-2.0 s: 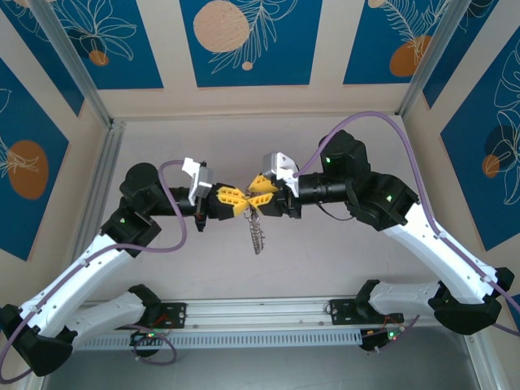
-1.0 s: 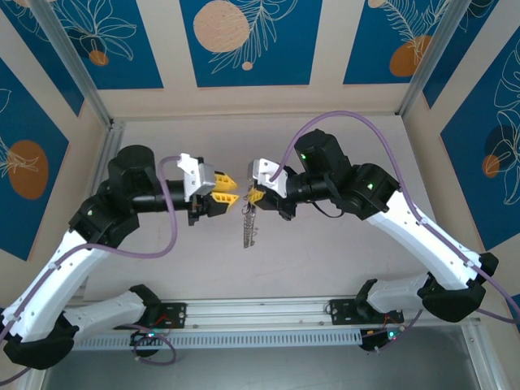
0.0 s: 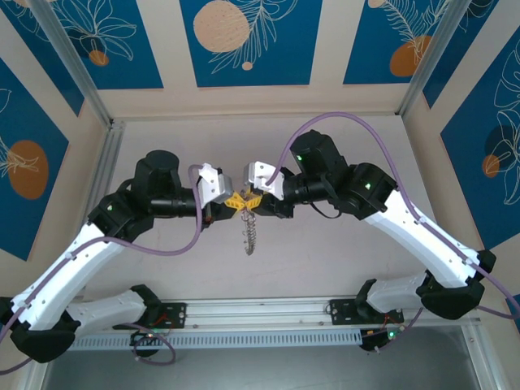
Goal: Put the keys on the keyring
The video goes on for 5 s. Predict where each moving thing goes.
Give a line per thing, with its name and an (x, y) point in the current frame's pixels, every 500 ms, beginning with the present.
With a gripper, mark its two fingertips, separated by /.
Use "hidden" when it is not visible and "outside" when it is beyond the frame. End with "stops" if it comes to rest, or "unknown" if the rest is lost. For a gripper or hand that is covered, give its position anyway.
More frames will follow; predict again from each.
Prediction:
robot's left gripper: (244, 204)/(244, 204) (246, 202)/(246, 202) (248, 202)/(248, 202) (248, 203)/(248, 203) (248, 204)/(248, 204) (245, 202)/(245, 202) (241, 191)/(243, 202) (245, 197)/(245, 201) (243, 202)/(243, 204) stops
robot's right gripper: (247, 205)/(248, 196) (253, 210)/(253, 204) (253, 208)/(253, 206) (259, 208)/(261, 194) (253, 206)/(254, 193) (252, 201)/(252, 201) (251, 199)/(251, 199) (247, 202)/(247, 202) (247, 203)/(247, 203) (248, 207)/(249, 199) (251, 206)/(251, 205)

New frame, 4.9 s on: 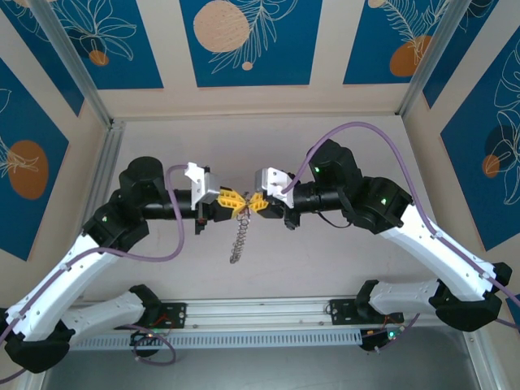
metal keyring plate with small rings: (241, 227) (245, 225) (248, 223) (246, 218) (246, 223) (243, 220) (245, 221) (247, 221) (242, 222) (232, 224) (229, 224)
robot's left gripper: (245, 204)/(245, 204) (246, 201)/(246, 201) (245, 197)/(245, 197) (248, 196)/(248, 196) (247, 196)/(247, 196) (239, 186)/(240, 193) (240, 192)/(242, 202) (241, 201)/(241, 201) (241, 200)/(241, 200) (243, 200)/(243, 200) (247, 201)/(247, 201)
robot's right gripper: (251, 205)/(251, 205) (249, 208)/(250, 202) (256, 207)/(257, 195) (256, 201)/(258, 188) (250, 200)/(250, 196) (251, 196)/(251, 195) (246, 200)/(246, 200) (246, 202)/(246, 201) (249, 205)/(249, 198) (251, 202)/(251, 201) (247, 204)/(247, 203)

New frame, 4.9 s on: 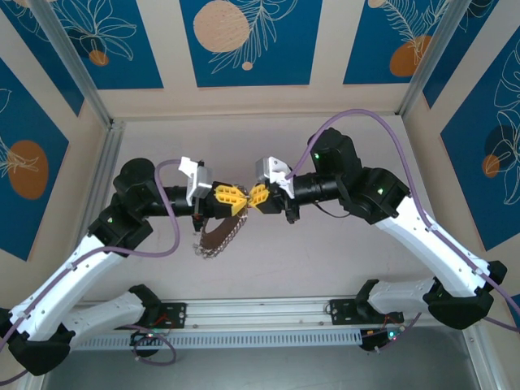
metal keyring plate with small rings: (223, 225) (253, 222) (254, 219) (255, 216) (257, 213) (255, 217) (252, 221) (245, 219) (249, 215) (246, 214) (241, 214)
robot's left gripper: (246, 201)/(246, 201) (247, 201)/(247, 201) (247, 201)/(247, 201) (246, 200)/(246, 200) (240, 185)/(241, 195) (251, 192)/(252, 200) (251, 196)/(251, 199) (250, 200)/(250, 200) (250, 195)/(250, 195) (247, 189)/(247, 189) (243, 188)/(243, 188)
robot's right gripper: (247, 203)/(247, 203) (251, 209)/(251, 197) (258, 202)/(259, 189) (250, 201)/(250, 199) (253, 195)/(253, 195) (253, 201)/(253, 200) (253, 201)/(253, 200) (254, 204)/(254, 202) (254, 206)/(254, 198) stops

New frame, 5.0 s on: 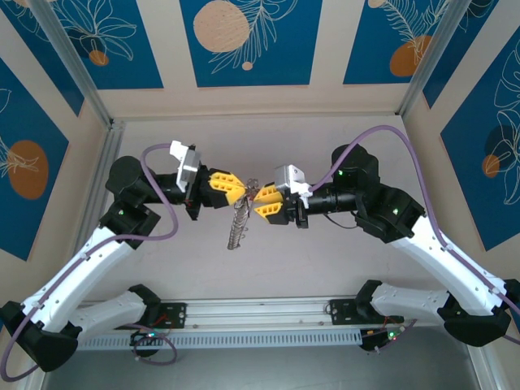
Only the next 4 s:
metal keyring plate with small rings: (241, 214) (244, 214) (258, 223) (259, 221) stops
red-headed key: (249, 198) (245, 193) (239, 215) (238, 210) (238, 205) stops
robot's left gripper: (243, 188)/(243, 188) (241, 190)/(241, 190) (248, 200)/(248, 200) (258, 193)/(258, 193) (248, 181)/(257, 187) (180, 180)/(210, 188) (149, 193)/(179, 193) (151, 190)/(179, 190) (151, 185)/(179, 185)
robot's right gripper: (255, 210)/(255, 201) (270, 205)/(282, 178) (287, 191)/(312, 169) (294, 184)/(320, 166) (308, 181)/(336, 171) (318, 197)/(346, 193) (326, 187)/(353, 184) (330, 182)/(356, 181) (329, 182)/(355, 181)

